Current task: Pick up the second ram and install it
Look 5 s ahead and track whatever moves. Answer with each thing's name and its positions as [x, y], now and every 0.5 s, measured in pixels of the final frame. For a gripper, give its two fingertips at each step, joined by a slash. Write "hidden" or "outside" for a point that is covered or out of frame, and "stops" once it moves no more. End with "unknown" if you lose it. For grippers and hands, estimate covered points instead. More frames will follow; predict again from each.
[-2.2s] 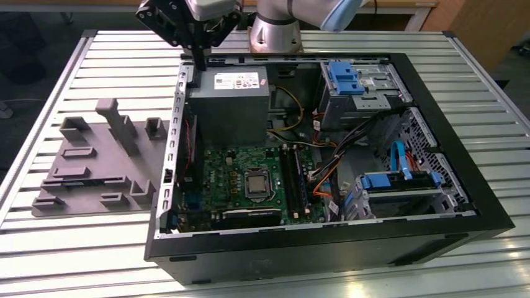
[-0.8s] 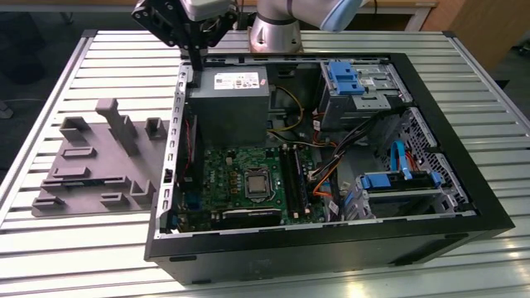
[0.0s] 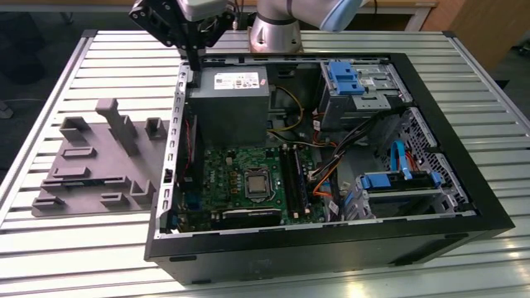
gripper: [198, 80]/[198, 80] [197, 80]/[197, 80] [196, 80]/[196, 80] [195, 80]/[195, 80] [194, 80]/[194, 80] [193, 80]/[193, 80] [192, 80]/[192, 80] [191, 80]/[191, 80] [190, 80]/[189, 80] [188, 81]/[187, 81] [185, 81]/[184, 81]

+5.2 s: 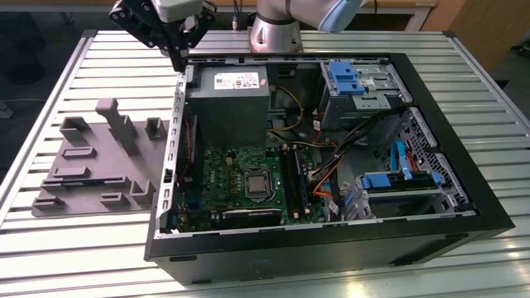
gripper: [183, 81]/[183, 81] [178, 81]/[177, 81] [172, 81]/[172, 81] [167, 82]/[167, 82] [162, 82]/[161, 82] [156, 82]/[156, 82] [149, 83]/[148, 83] [138, 83]/[138, 83] [129, 84]/[128, 84] [121, 85]/[120, 85] [114, 86]/[114, 86]

